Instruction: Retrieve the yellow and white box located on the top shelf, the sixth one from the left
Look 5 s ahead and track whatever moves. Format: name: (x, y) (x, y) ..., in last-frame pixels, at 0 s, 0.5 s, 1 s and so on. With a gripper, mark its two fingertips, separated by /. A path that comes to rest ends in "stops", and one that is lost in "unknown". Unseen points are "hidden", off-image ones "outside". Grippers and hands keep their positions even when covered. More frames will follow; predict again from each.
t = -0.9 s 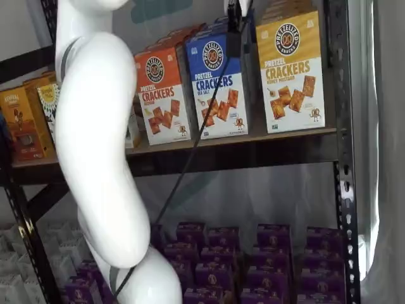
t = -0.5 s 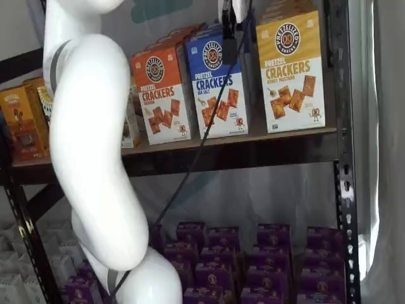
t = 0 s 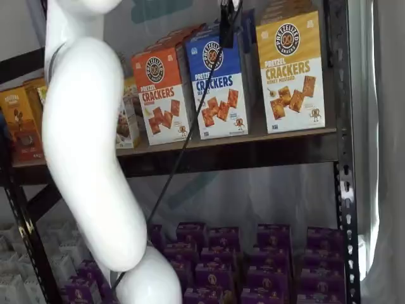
gripper: (226, 43)/(234, 23) (238, 28)/(245, 8) (249, 34)/(255, 15) (256, 41)/(261, 22) (265, 43)/(268, 28) (269, 49)/(272, 35) (270, 47)/(272, 34) (270, 45)/(272, 32) stops

